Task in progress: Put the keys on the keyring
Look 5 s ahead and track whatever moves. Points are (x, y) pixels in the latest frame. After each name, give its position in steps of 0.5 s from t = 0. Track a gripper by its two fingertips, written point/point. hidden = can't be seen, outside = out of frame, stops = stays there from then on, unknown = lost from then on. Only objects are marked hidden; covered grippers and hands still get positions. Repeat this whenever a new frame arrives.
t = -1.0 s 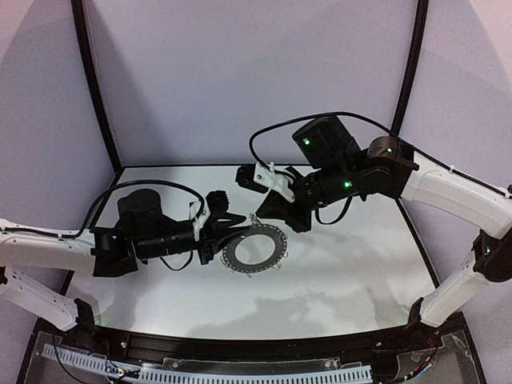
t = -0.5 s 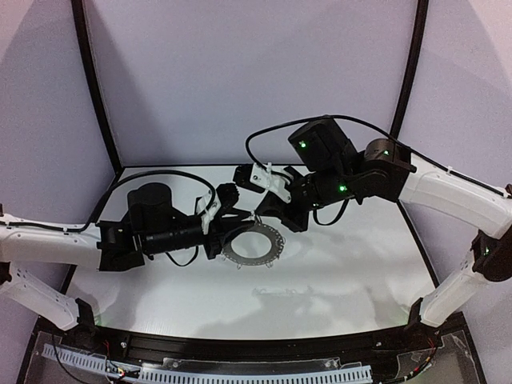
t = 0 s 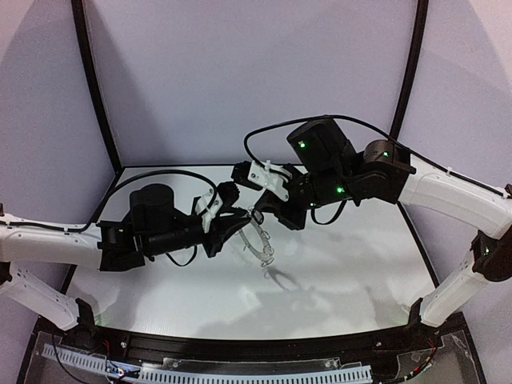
metal ring disc with small keyrings: (254, 238) (250, 236) (245, 239) (241, 250) (238, 254) (242, 254) (248, 258) (251, 257) (252, 255) stops
key with black tag: (257, 215) (257, 215) (252, 220) (250, 228) (248, 235) (249, 237) (253, 240) (254, 241) (257, 244) (256, 241) (259, 236)
left gripper: (249, 212)/(251, 218) (250, 211)/(252, 215) (245, 215)/(246, 218) (242, 224)/(242, 227) (243, 229)/(244, 232) (244, 228)/(245, 231) (244, 229)/(245, 233) (244, 230)/(245, 233) (246, 232)/(247, 236) (248, 232)/(248, 235) (242, 220)/(246, 240)
right gripper: (254, 206)/(254, 210) (253, 206)/(254, 210) (252, 210)/(253, 213) (251, 217)/(253, 221) (247, 226)/(249, 230) (247, 225)/(249, 228) (252, 229)/(254, 232) (255, 230)/(257, 233) (258, 233)/(260, 236) (256, 231)/(257, 234) (254, 227)/(255, 230)

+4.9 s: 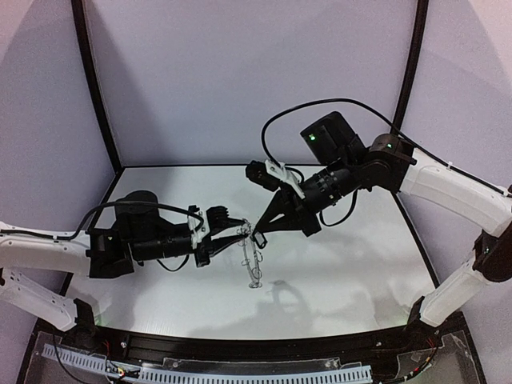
metal ring disc with small keyrings: (250, 254) (256, 246) (254, 258) (252, 256) (235, 241) (211, 224) (185, 249) (210, 269) (221, 271) (205, 273) (198, 280)
key with black tag: (259, 238) (258, 228) (257, 232) (265, 231) (256, 233) (230, 239) (207, 267) (238, 280) (252, 278) (242, 275) (235, 272)
left gripper: (246, 222)/(249, 235) (223, 215)/(237, 258) (236, 222)/(250, 259) (256, 227)/(260, 241) (240, 216)/(241, 222) (215, 198)/(215, 203) (196, 221)/(195, 226) (212, 248)/(210, 251) (219, 256)/(217, 260) (204, 258)/(201, 263) (188, 246)/(188, 256)
right gripper: (254, 229)/(255, 232) (254, 218)/(255, 222) (254, 222)/(255, 226) (257, 222)/(259, 225) (261, 214)/(260, 226) (272, 198)/(267, 235) (281, 192)/(271, 235) (289, 190)/(277, 233) (290, 190)/(280, 231) (285, 190)/(279, 232) (290, 185)/(281, 226)

